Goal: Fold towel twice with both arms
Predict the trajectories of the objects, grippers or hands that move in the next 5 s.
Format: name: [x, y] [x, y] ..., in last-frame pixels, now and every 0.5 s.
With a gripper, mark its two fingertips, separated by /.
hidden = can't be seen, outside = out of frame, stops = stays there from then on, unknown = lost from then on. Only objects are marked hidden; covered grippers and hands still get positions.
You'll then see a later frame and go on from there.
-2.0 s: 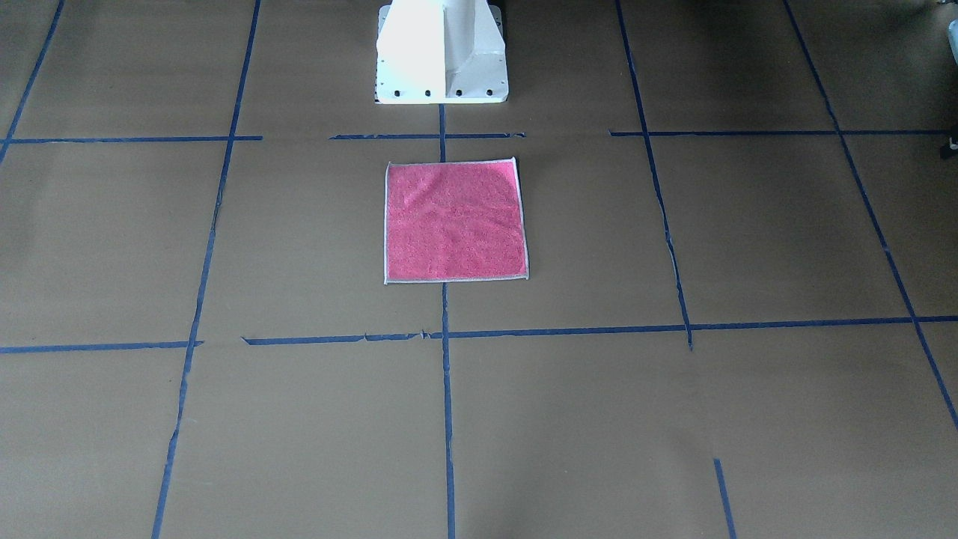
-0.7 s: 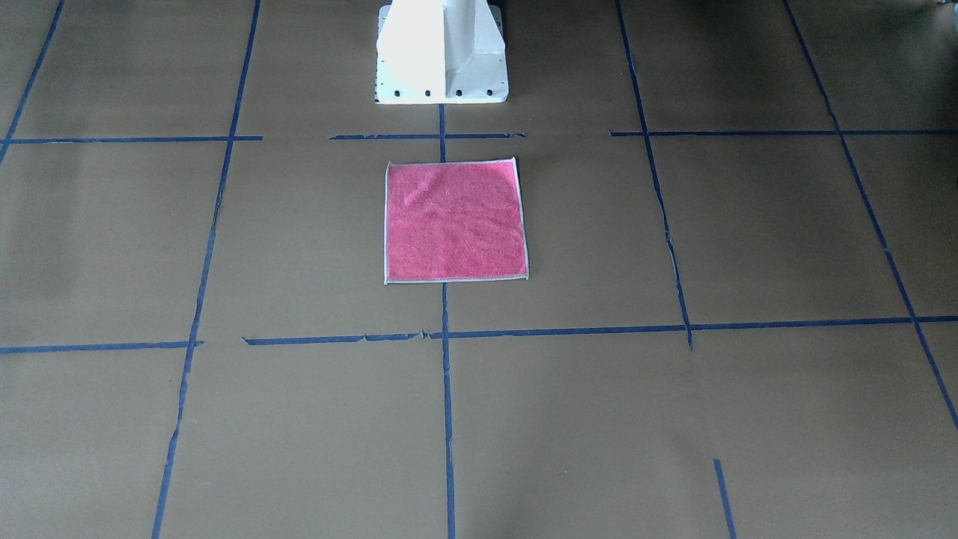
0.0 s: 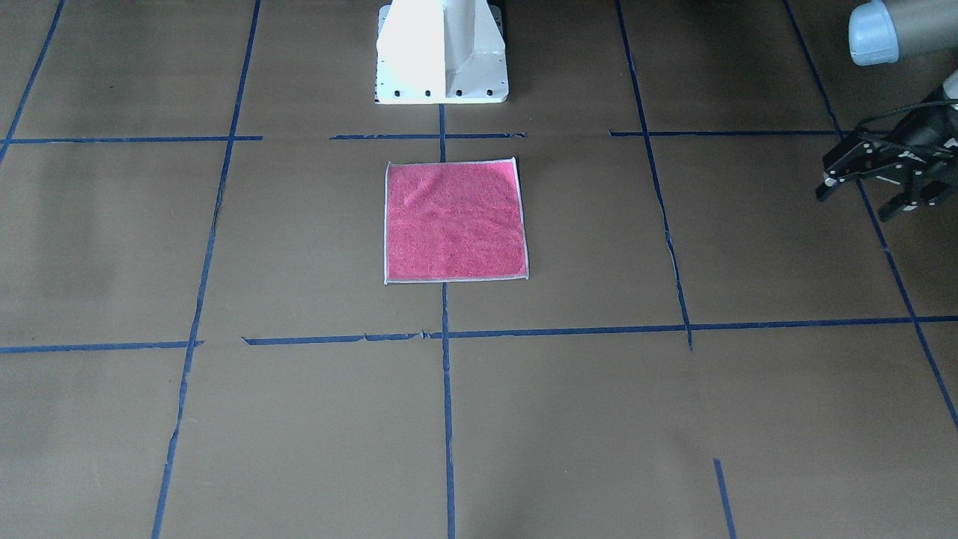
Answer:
robot's left gripper: [877, 217]/[818, 198] [735, 207]/[682, 197] [609, 185]/[561, 180] [558, 162]/[515, 162] [541, 166]/[512, 169] [528, 162]/[502, 165] [518, 166]/[506, 167] [511, 165]/[510, 165] stops
robot's right gripper: outside [93, 195]/[37, 212] [232, 192]/[180, 201] [330, 181]/[283, 182] [386, 156]/[346, 152] [395, 150]/[356, 146] [396, 149]/[357, 145] [397, 152]/[362, 147] [400, 164]/[368, 158] [402, 170]/[374, 163] [403, 170]/[377, 164]

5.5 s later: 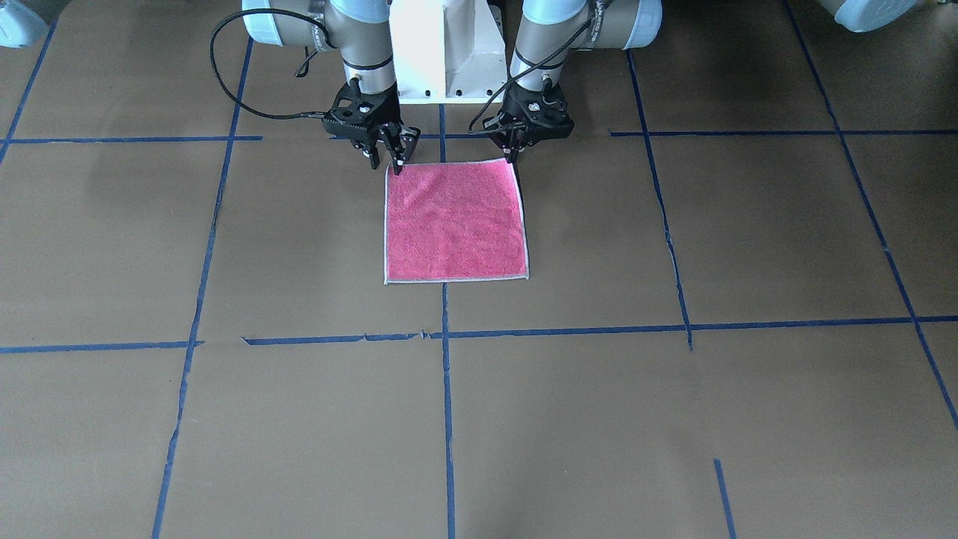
pink and grey towel: [455, 220] [455, 220] [454, 214] [451, 206] [450, 192] [449, 182] [450, 201] [452, 208] stops
robot's left gripper: [509, 163]/[509, 163] [509, 162]/[508, 162] [508, 162]/[508, 162] [502, 148]/[501, 148] [503, 115]/[503, 115] [512, 132]/[511, 132] [510, 178]/[509, 178] [511, 210]/[510, 210] [520, 223]/[511, 224] [544, 226]/[500, 228] [558, 220]/[509, 218]
robot's right gripper: [400, 172]/[378, 166] [401, 170]/[383, 166] [394, 167]/[394, 167] [392, 156]/[392, 156] [384, 116]/[383, 116] [382, 134]/[382, 134] [392, 179]/[391, 178] [389, 202]/[389, 202] [398, 221]/[395, 221] [392, 237]/[357, 231] [327, 240]/[269, 240]

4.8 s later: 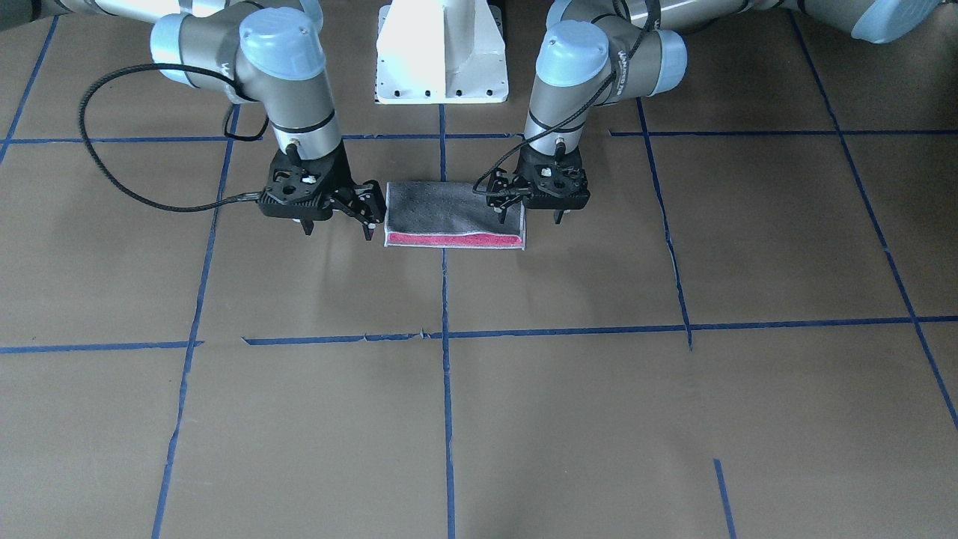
pink and grey towel: [455, 214] [455, 214] [455, 214] [455, 214] [456, 214] [456, 214] [451, 215] [441, 218] [429, 220] [416, 223] [405, 226]
robot's left gripper: [553, 223]/[502, 222] [551, 211]/[508, 210] [528, 199]/[502, 200] [525, 195]/[500, 196] [525, 195]/[501, 196] [517, 196]/[508, 197] [508, 193]/[507, 193] [484, 188]/[483, 188] [444, 192]/[442, 192] [408, 205]/[407, 205] [391, 209]/[389, 209]
robot's right gripper: [369, 236]/[315, 232] [269, 249]/[206, 254] [234, 255]/[169, 260] [232, 255]/[167, 261] [232, 255]/[168, 261] [232, 255]/[167, 261] [227, 256]/[162, 262] [180, 260]/[113, 268] [144, 261]/[75, 269] [130, 261]/[61, 269] [128, 262]/[58, 270]

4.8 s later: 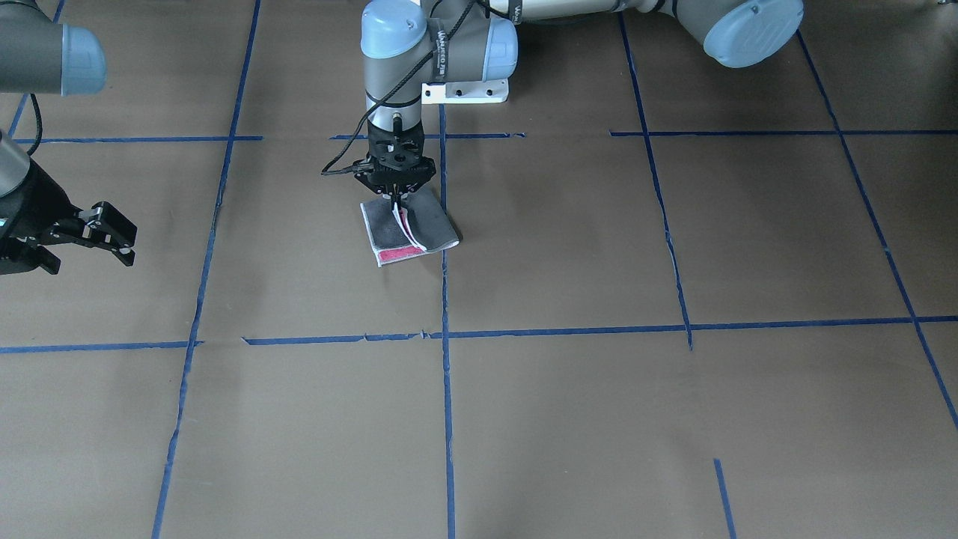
pink and grey towel: [409, 225] [401, 227] [394, 230] stops
robot's left gripper: [396, 209]/[394, 209] [385, 207]/[384, 207] [375, 205]/[373, 205] [370, 203]/[349, 203] [387, 202]/[333, 200] [477, 199]/[421, 193] [659, 201]/[601, 184] [871, 190]/[809, 171] outside/[939, 154] outside outside
robot's right gripper: [129, 261]/[60, 269] [126, 262]/[56, 270] [125, 262]/[55, 270] [126, 262]/[56, 270] [126, 261]/[56, 270] [93, 261]/[20, 273] outside outside outside outside outside

